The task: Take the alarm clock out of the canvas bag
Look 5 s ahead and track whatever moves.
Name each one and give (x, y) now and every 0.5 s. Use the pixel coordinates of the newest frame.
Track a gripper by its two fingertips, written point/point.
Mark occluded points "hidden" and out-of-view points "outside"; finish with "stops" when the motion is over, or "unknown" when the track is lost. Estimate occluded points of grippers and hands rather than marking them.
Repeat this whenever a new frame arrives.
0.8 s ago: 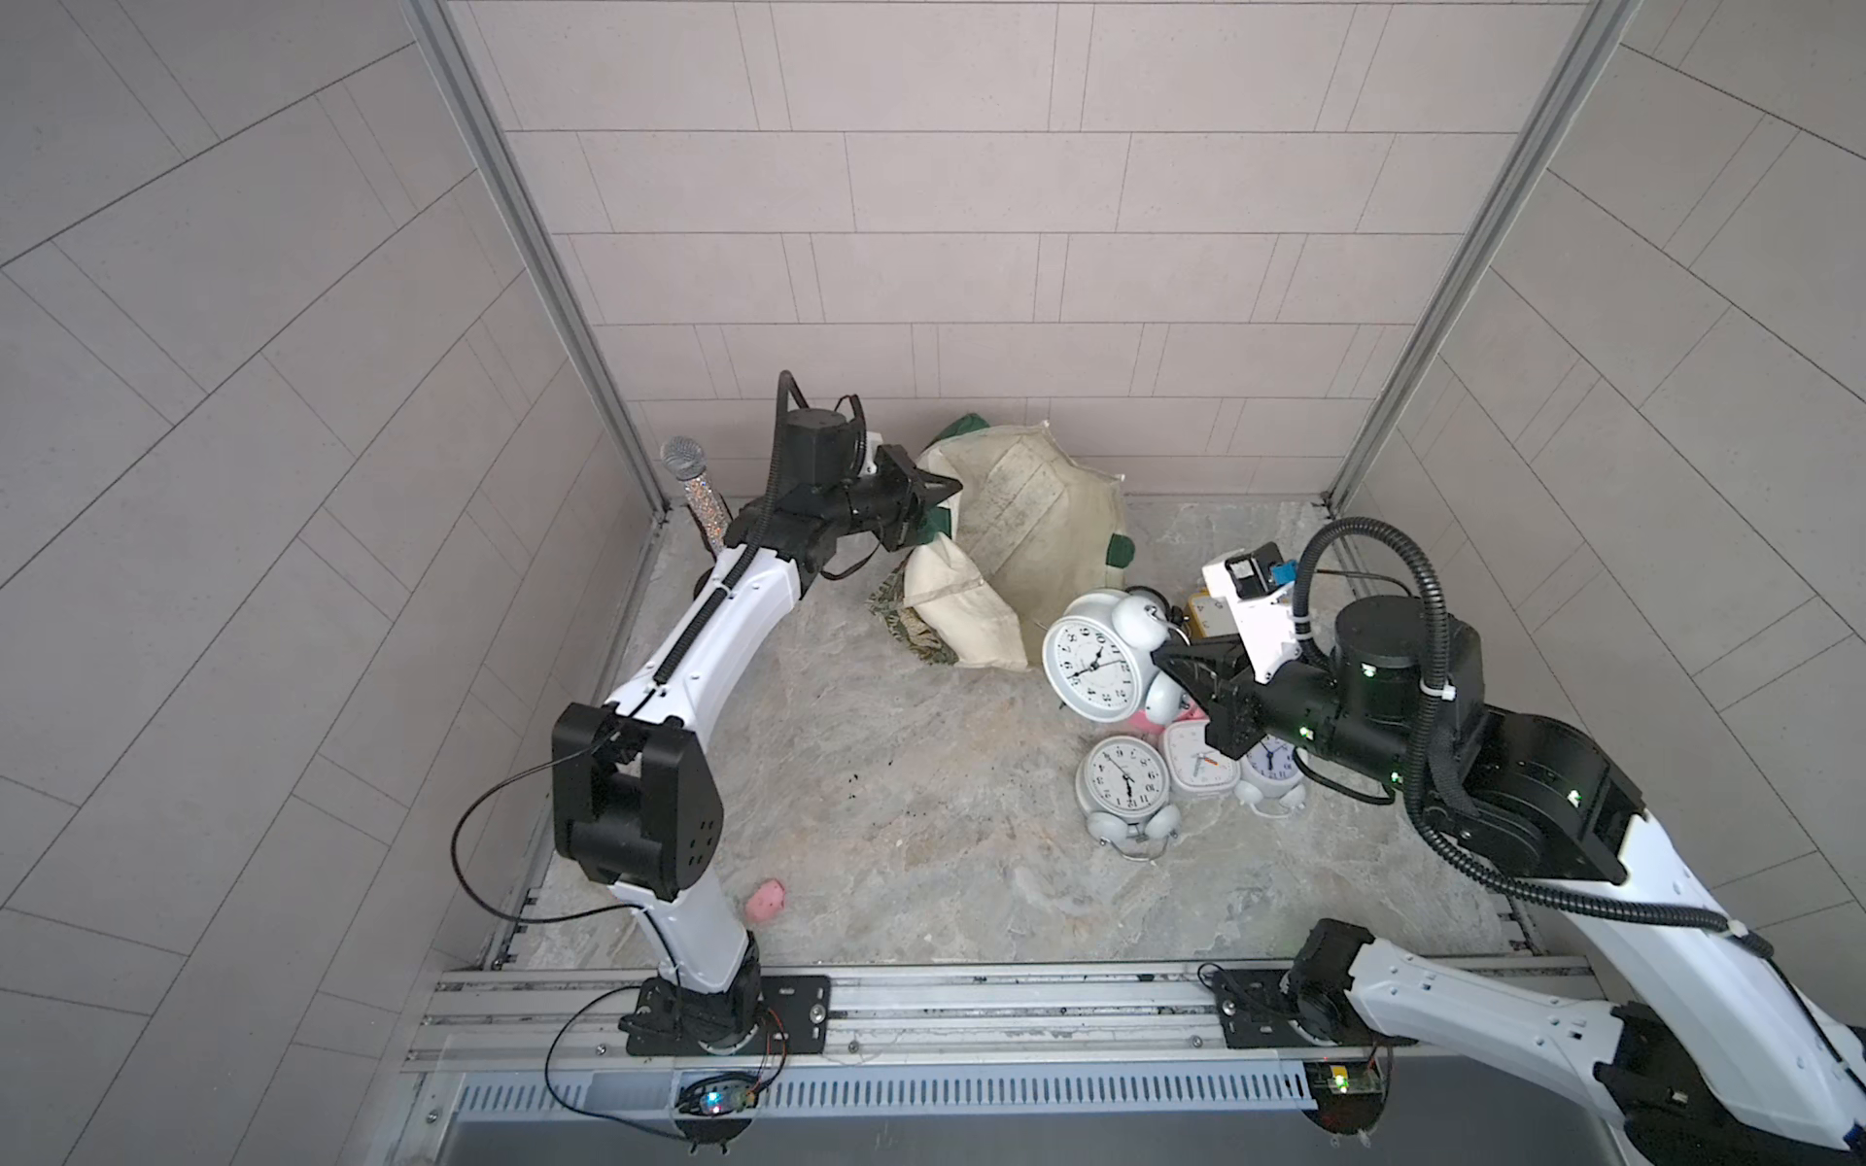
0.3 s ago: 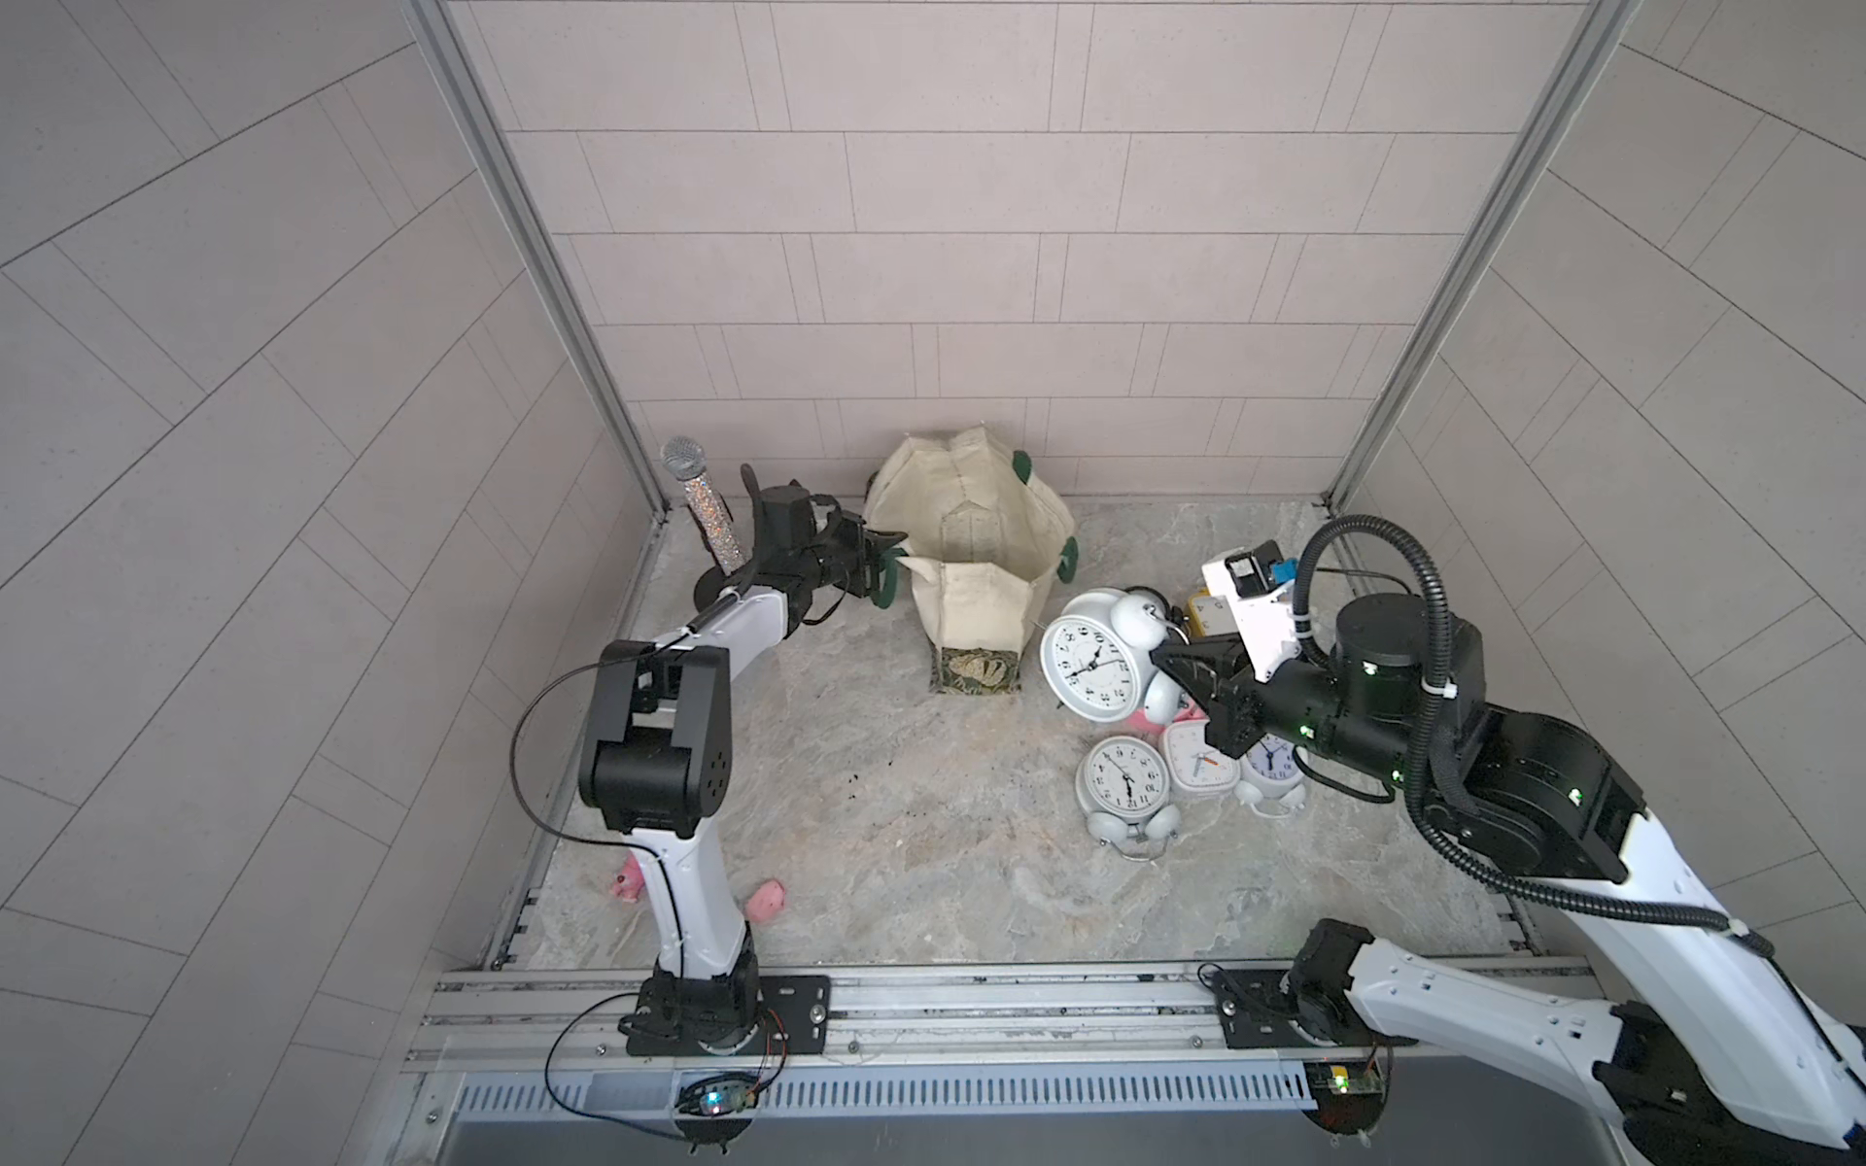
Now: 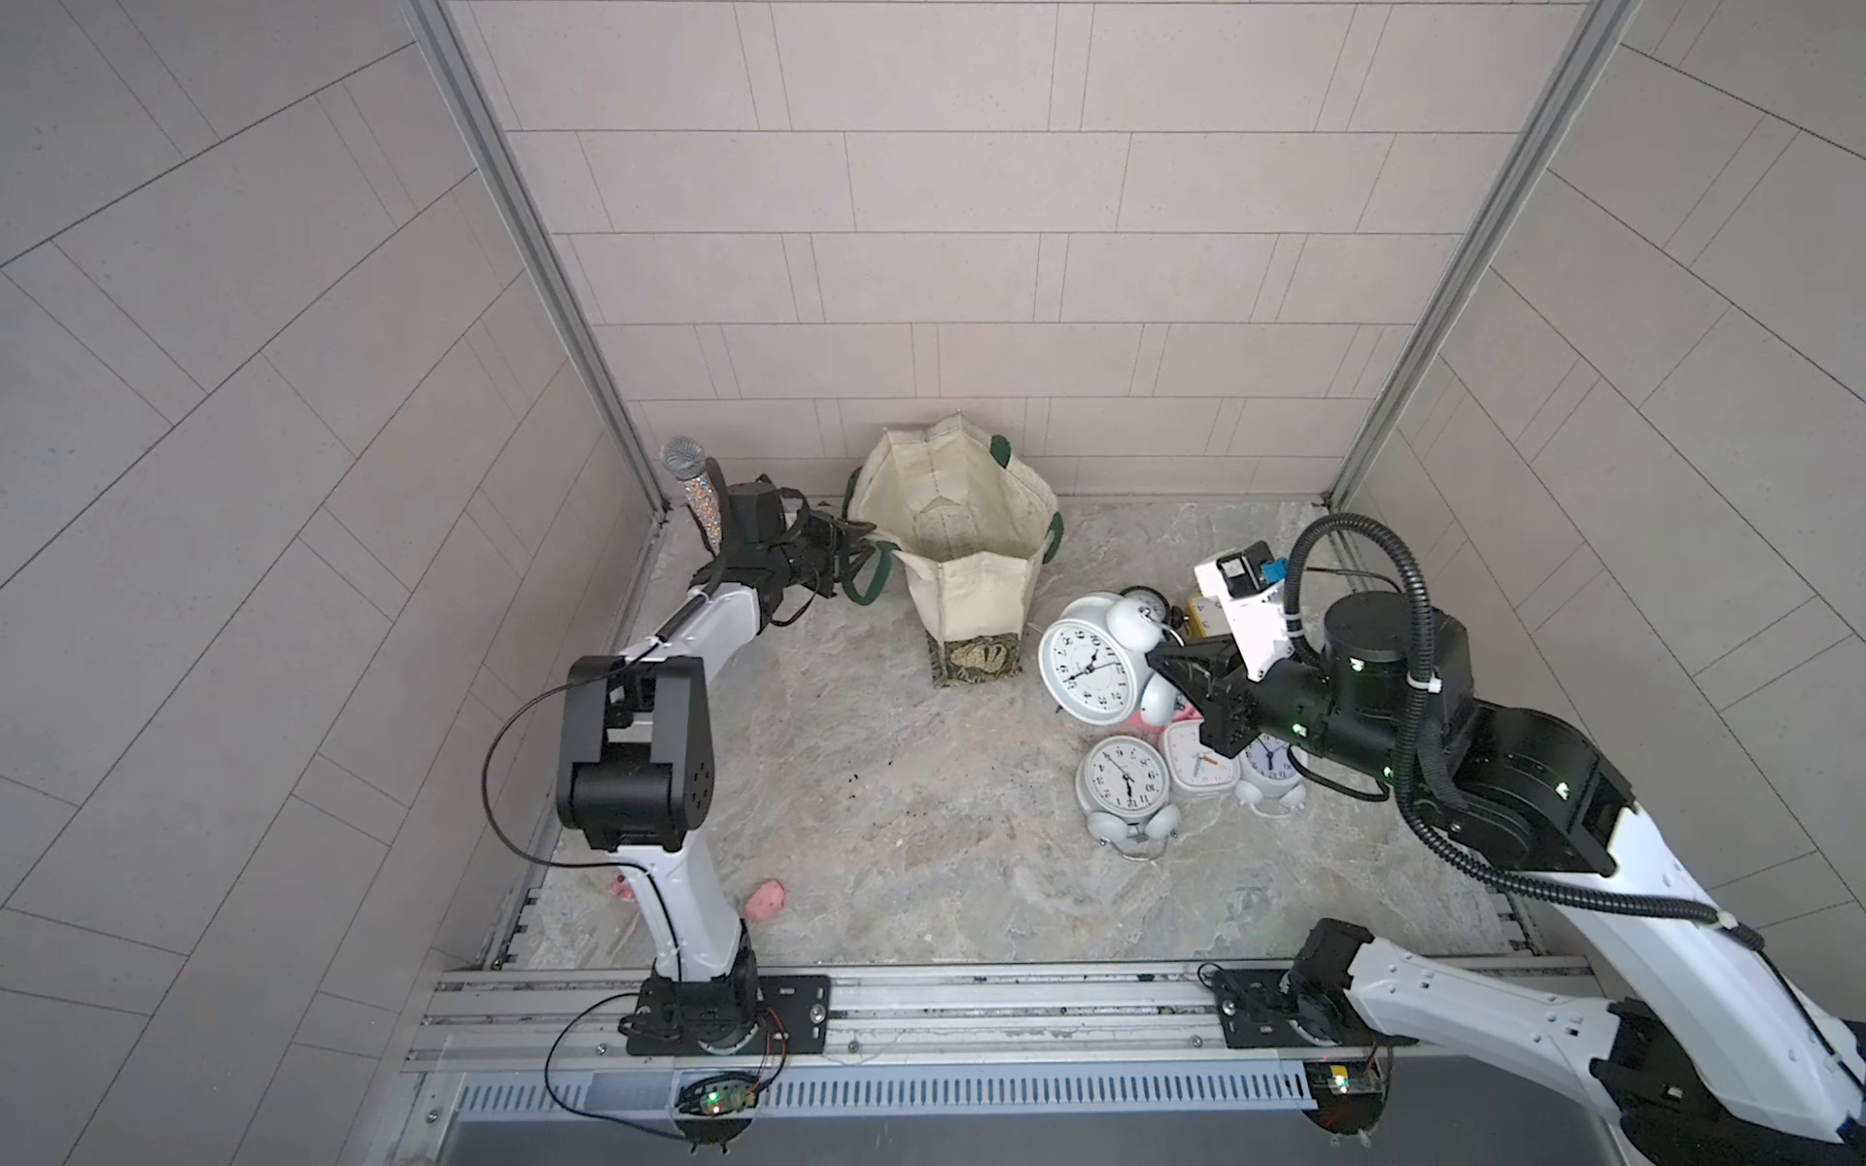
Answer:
white twin-bell alarm clock: (1108, 659) (1114, 670) (1120, 711) (1060, 723) (1029, 729) stops
left gripper: (875, 525)/(866, 557) (816, 487)/(837, 504) (787, 557)/(802, 583) (792, 564)/(806, 595) (794, 566)/(808, 598) (796, 566)/(808, 598) (798, 566)/(810, 598) (801, 566)/(813, 598) (782, 583)/(796, 609) (749, 613)/(768, 628) (721, 638)/(747, 643)
right gripper: (1146, 662)/(1155, 650) (1149, 668)/(1157, 656) (1155, 708)/(1160, 697) (1095, 713)/(1101, 701) (1061, 716)/(1067, 705) (1052, 715)/(1058, 703) (1060, 708)/(1068, 696) (1071, 705)/(1082, 689) (1107, 702)/(1119, 677) (1164, 696)/(1177, 658) (1213, 693)/(1227, 645)

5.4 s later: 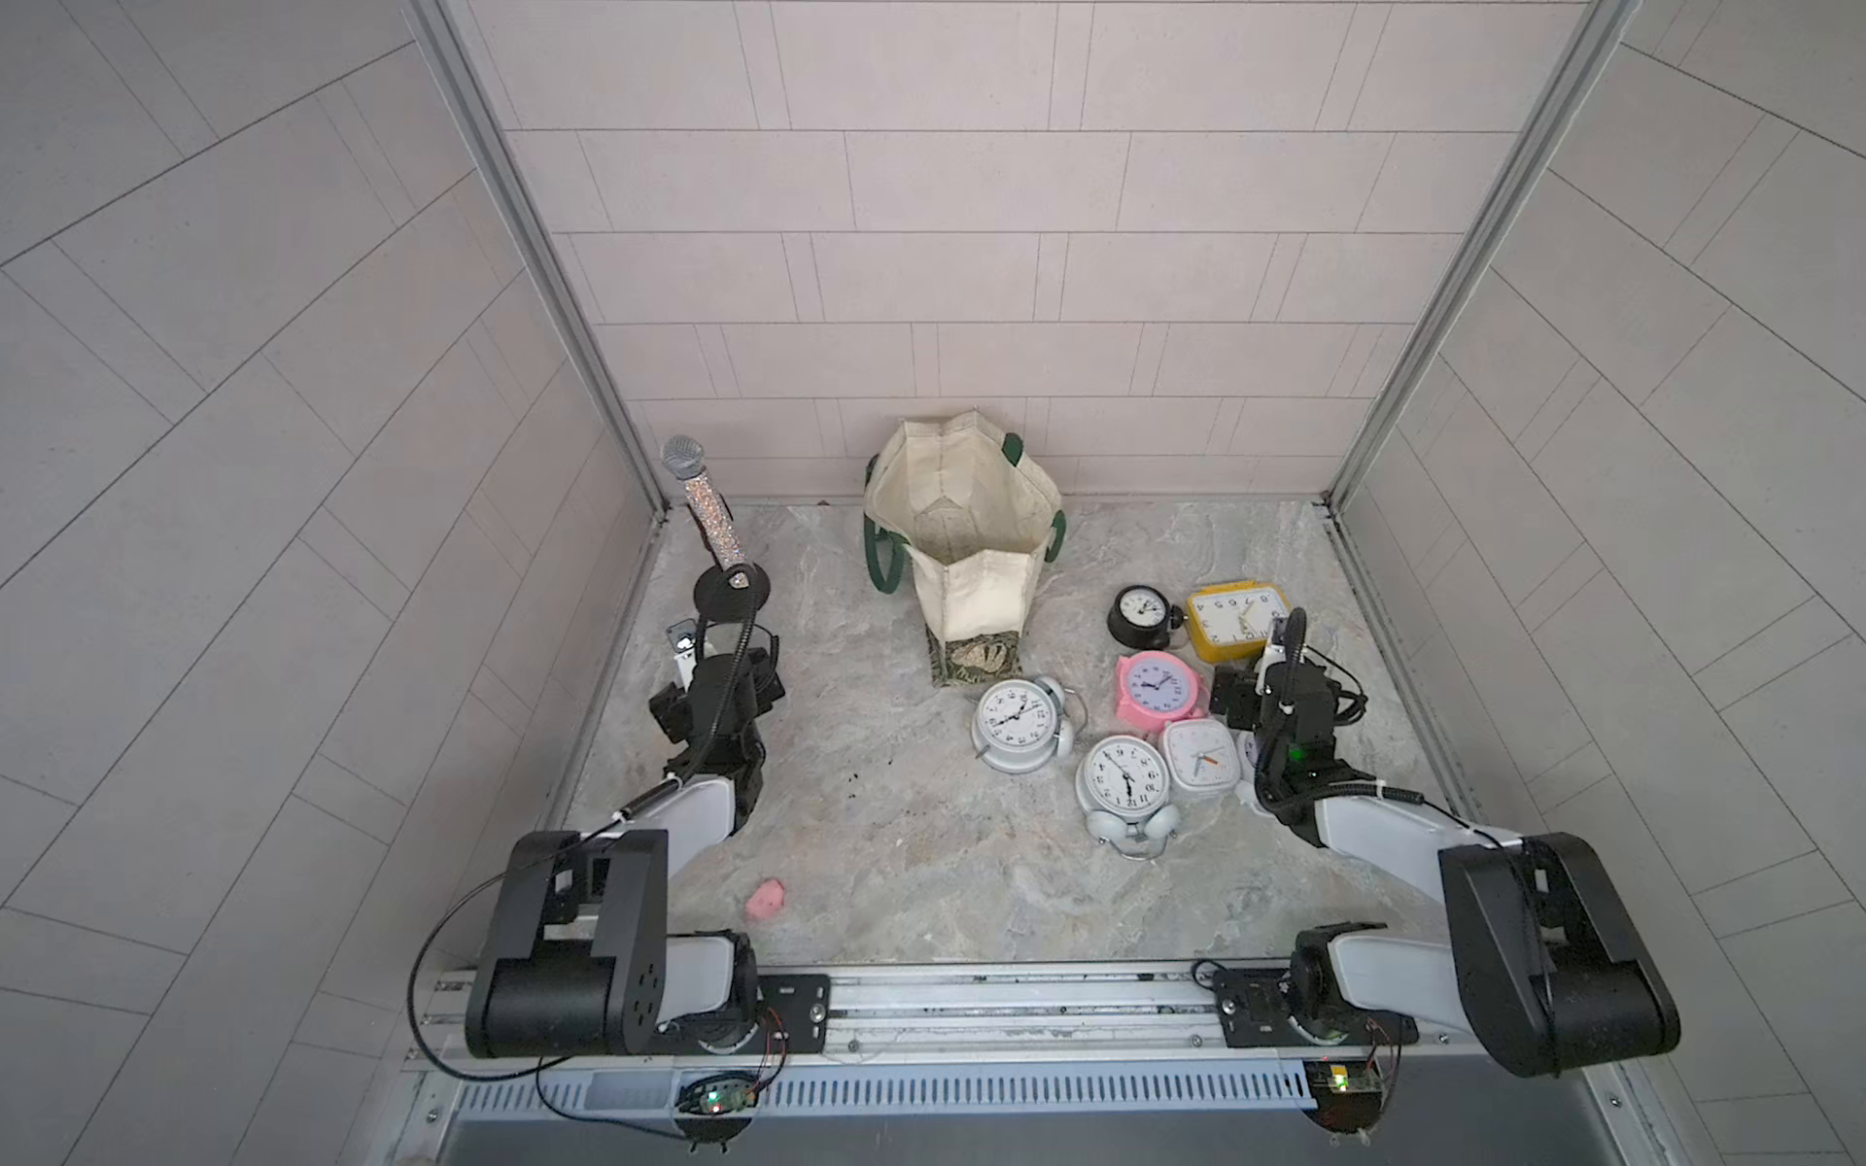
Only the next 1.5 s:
left gripper: (729, 633)/(770, 638) (741, 656)/(784, 662) (764, 656)/(802, 665) (784, 650)/(816, 659)

